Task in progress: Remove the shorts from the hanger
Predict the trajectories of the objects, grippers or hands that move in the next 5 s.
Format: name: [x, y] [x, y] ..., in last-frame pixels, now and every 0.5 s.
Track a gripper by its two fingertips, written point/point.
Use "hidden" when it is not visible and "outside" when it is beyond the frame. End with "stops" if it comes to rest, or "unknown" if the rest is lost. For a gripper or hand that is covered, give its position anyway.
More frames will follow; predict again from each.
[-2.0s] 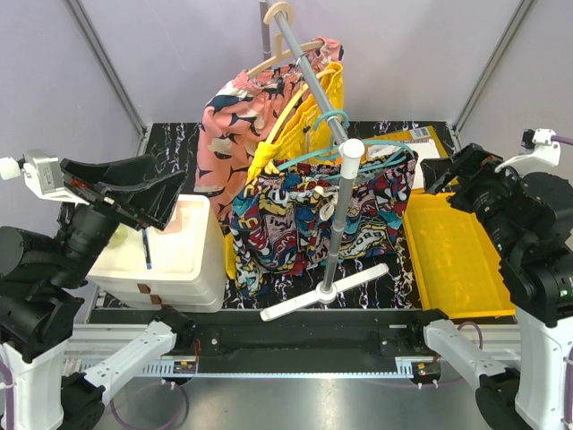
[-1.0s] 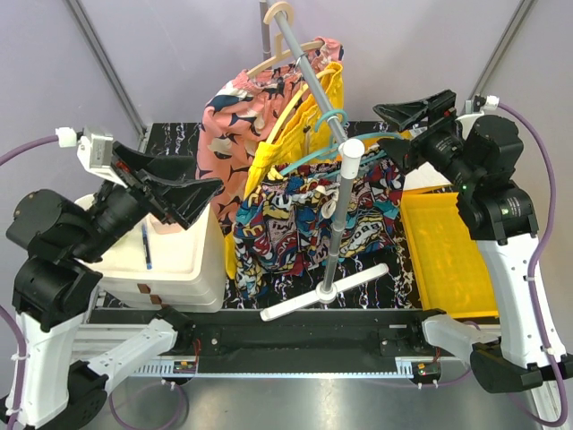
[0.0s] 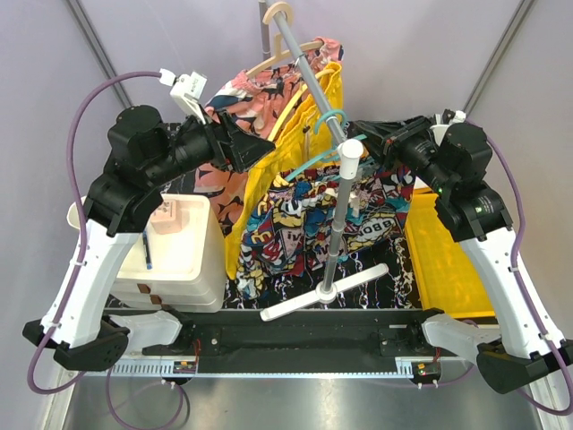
comic-print shorts: [321, 222] [319, 213] [324, 206] [333, 227] [335, 234] [335, 234] [328, 234] [328, 230] [328, 229] [326, 231] [316, 249]
teal plastic hanger: [341, 152] [342, 137] [367, 127] [361, 160] [356, 171] [356, 171] [340, 170] [333, 172] [329, 173] stops
robot's left gripper: [252, 137]/[273, 143] [278, 145]/[295, 157] [280, 145]/[295, 159] [296, 157]/[312, 172] [316, 168]/[330, 178] [325, 175]/[330, 178] [321, 175]/[321, 175] [315, 173]/[315, 173] stops
robot's right gripper: [356, 124]/[355, 127] [361, 104]/[361, 106] [393, 101]/[392, 102] [368, 135]/[368, 136] [361, 147]/[361, 148] [361, 146]/[361, 147] [362, 137]/[360, 160] [374, 142]/[394, 159] [370, 158]/[394, 167] [361, 162]/[376, 169] [369, 161]/[369, 161]

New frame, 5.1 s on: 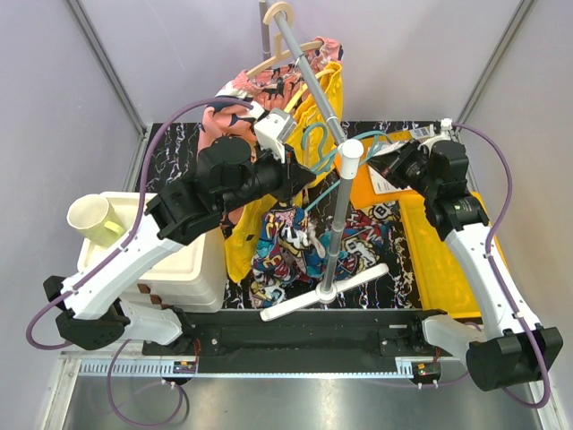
comic-print shorts: [315, 251] [297, 286] stops
teal plastic hanger: [328, 175] [324, 177] [327, 177] [329, 177] [327, 180] [337, 177] [374, 152] [381, 148] [349, 171] [325, 176] [333, 185]
robot's left gripper: [312, 173]/[312, 173] [314, 171]/[315, 171] [320, 169]/[320, 169] [324, 172]/[324, 172] [320, 176]/[320, 176] [308, 176]/[321, 186] [265, 174]/[282, 188] [272, 180]/[290, 194] [272, 180]/[291, 195] [263, 180]/[282, 196] [236, 187]/[257, 207]
robot's right gripper: [370, 160]/[370, 160] [364, 184]/[385, 202] [369, 170]/[384, 186] [360, 141]/[364, 156] [339, 144]/[341, 151] [345, 144]/[345, 144] [376, 124]/[376, 124] [387, 114]/[387, 114] [360, 134]/[360, 135] [347, 155]/[355, 171] [373, 190]/[386, 205]

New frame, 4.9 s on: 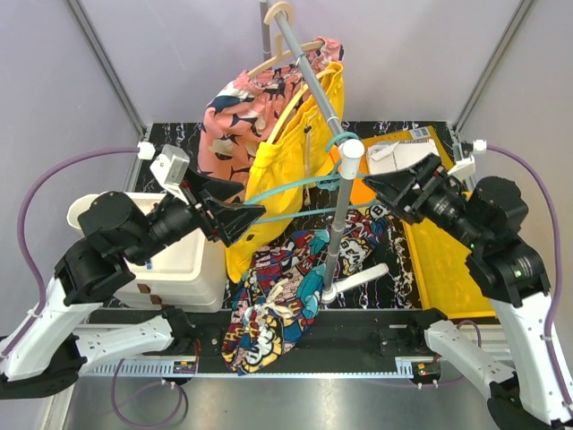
comic-print shorts: [295, 287] [295, 287] [295, 287] [295, 287] [294, 287] [300, 280] [368, 238] [430, 205] [470, 209] [461, 244] [444, 246]
teal plastic hanger: [329, 188] [340, 177] [321, 186] [334, 186] [329, 189] [320, 188] [326, 184] [324, 188] [326, 188] [323, 188] [321, 191]
robot's left gripper: [244, 185]/[264, 205] [219, 191]/[240, 212] [215, 201]/[238, 220] [210, 199]/[237, 213] [214, 210]/[241, 219] [204, 216]/[227, 225] [207, 214]/[229, 225] [205, 216]/[226, 227] [208, 215]/[230, 226] stops
robot's right gripper: [365, 177]/[377, 192] [376, 217]/[392, 234] [354, 233]/[371, 254] [339, 240]/[356, 261] [333, 241]/[345, 254] [346, 234]/[346, 234] [411, 189]/[411, 189] [485, 136]/[485, 136] [540, 117]/[540, 117] [478, 199]/[478, 199] [425, 199]/[425, 199]

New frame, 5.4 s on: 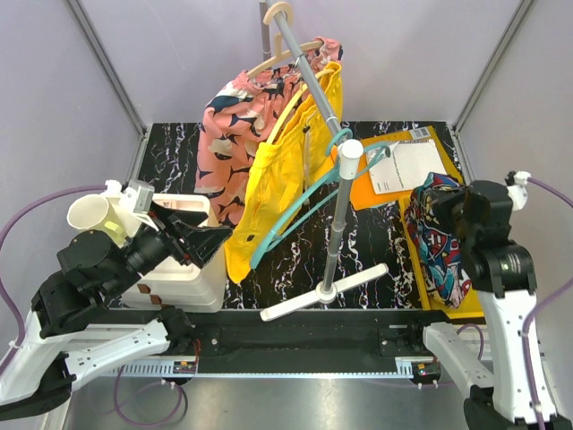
comic-print shorts: [441, 237] [439, 240] [445, 251] stops
robot's left gripper: [209, 214]/[231, 227] [211, 214]/[234, 226] [211, 214]/[233, 226] [206, 215]/[228, 228] [202, 215]/[223, 228] [202, 216]/[223, 229] [204, 217]/[225, 229] [206, 210]/[233, 223] [220, 156]/[255, 166] [249, 127]/[279, 138] [253, 140]/[283, 151]
robot's right gripper: [433, 193]/[433, 193] [448, 200]/[448, 200] [497, 196]/[497, 196] [452, 213]/[452, 213] [460, 223]/[464, 238] [456, 201]/[469, 231] [425, 229]/[433, 246] [433, 229]/[445, 253] [425, 178]/[440, 202] [386, 184]/[402, 203] [383, 187]/[398, 205]

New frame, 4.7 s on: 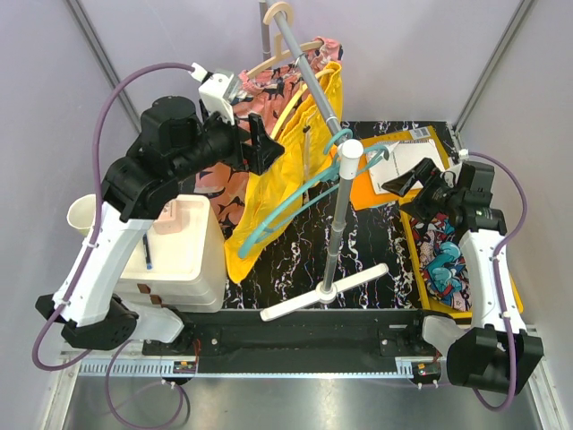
yellow shorts: [285, 168] [285, 168] [284, 168] [282, 172] [283, 177] [285, 196] [285, 219] [289, 220] stops
yellow hanger with metal hook: [298, 103] [299, 102] [298, 101] [299, 96] [309, 94] [314, 126] [312, 168] [318, 172] [318, 175] [318, 181] [320, 186]
robot's left gripper: [250, 135]/[281, 147] [259, 137]/[285, 147] [276, 141]/[278, 141] [277, 134]/[280, 135] [291, 123]/[293, 124] [292, 156]/[294, 157] [287, 186]/[289, 187] [292, 193]/[294, 193] [291, 196]/[293, 196] [293, 199]/[295, 200] [292, 204]/[294, 205]
robot's right gripper: [384, 186]/[400, 205] [382, 187]/[398, 205] [382, 186]/[397, 204] [382, 186]/[397, 204] [382, 186]/[397, 204] [382, 184]/[397, 203] [369, 165]/[379, 184] [355, 169]/[362, 184] [358, 164]/[359, 182] [342, 158]/[342, 176] [339, 161]/[341, 180]

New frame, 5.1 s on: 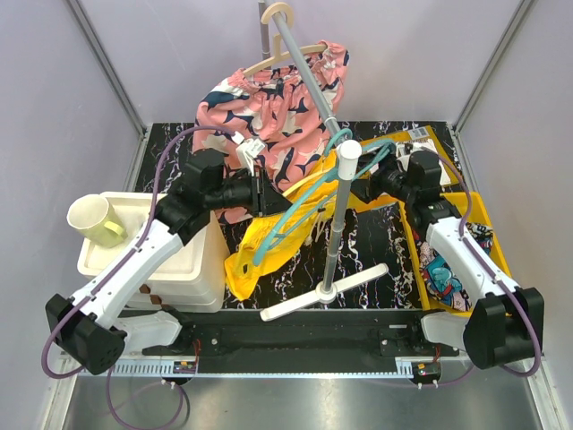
yellow shorts: [290, 225] [289, 228] [290, 227] [291, 226] [294, 224] [295, 224] [292, 228] [288, 233] [285, 236] stops
robot's right gripper: [340, 162]/[343, 181] [352, 173]/[362, 190] [360, 176]/[370, 185] [367, 178]/[367, 178] [375, 186]/[375, 186] [384, 195]/[384, 195] [373, 210]/[373, 210] [365, 204]/[376, 221] [370, 178]/[370, 202] [370, 166]/[367, 189] [367, 167]/[364, 179]

